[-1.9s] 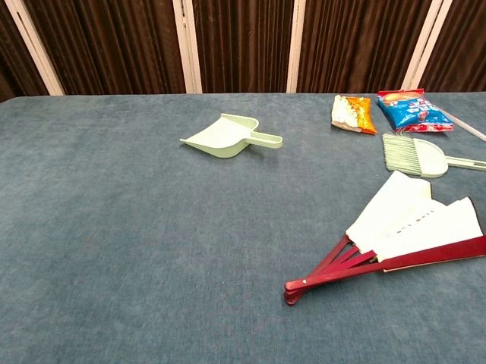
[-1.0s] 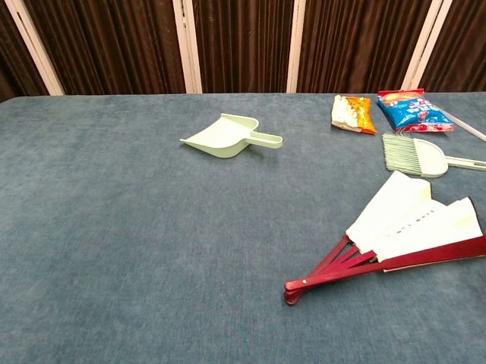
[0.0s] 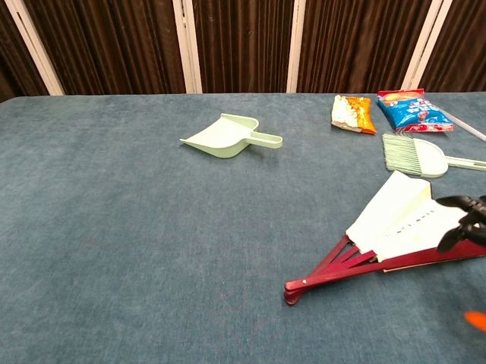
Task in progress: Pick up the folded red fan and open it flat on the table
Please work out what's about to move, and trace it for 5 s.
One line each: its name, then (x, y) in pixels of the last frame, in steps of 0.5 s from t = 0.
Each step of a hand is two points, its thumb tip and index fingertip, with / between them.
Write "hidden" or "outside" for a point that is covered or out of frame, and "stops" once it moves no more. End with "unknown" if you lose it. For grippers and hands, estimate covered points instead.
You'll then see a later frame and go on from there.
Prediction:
red folding paper fan: (399, 234) (399, 234) (399, 234) (398, 234) (397, 232) (403, 227) (409, 214) (405, 178) (396, 117) (341, 72) (244, 50)
right robot hand: (465, 315)/(439, 250) (418, 300)/(399, 246) (407, 272)/(394, 240) (407, 269)/(396, 240) (410, 262)/(404, 238) (420, 244)/(414, 225) (426, 223)/(426, 211) (425, 165)/(427, 155) (412, 79)/(414, 69) (368, 27)/(370, 15) outside

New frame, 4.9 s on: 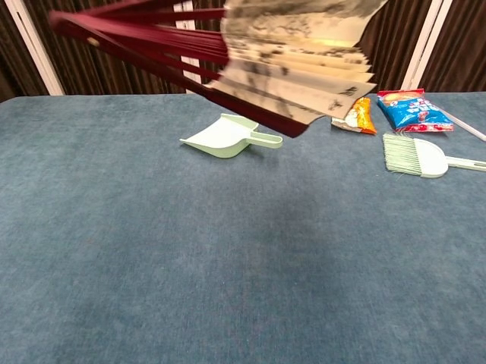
red folding paper fan: (254, 50) (202, 50) (151, 53) (110, 63) (99, 69) (112, 60) (121, 40) (141, 27) (175, 32) (216, 44) (235, 55)
left robot hand: outside outside (42, 155)/(54, 93) (108, 166)/(108, 112) (152, 162)/(137, 122) (139, 138)/(114, 112) (89, 108)/(67, 86) (48, 86)/(34, 64) (55, 71)/(36, 50) (77, 74)/(50, 52) (75, 80)/(40, 61)

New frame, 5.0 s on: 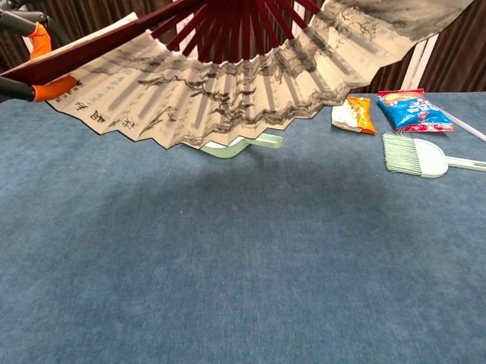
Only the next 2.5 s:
red folding paper fan: (235, 55) (248, 64) (247, 87) (232, 180) (252, 204) (252, 204)
left robot hand: (75, 80)/(40, 61) (90, 64)/(57, 40) (90, 58)/(73, 22) (68, 62)/(36, 0) outside outside
right robot hand: outside (386, 15)/(380, 2) (425, 73)/(412, 45) (448, 98)/(424, 47) (421, 67)/(406, 28) outside

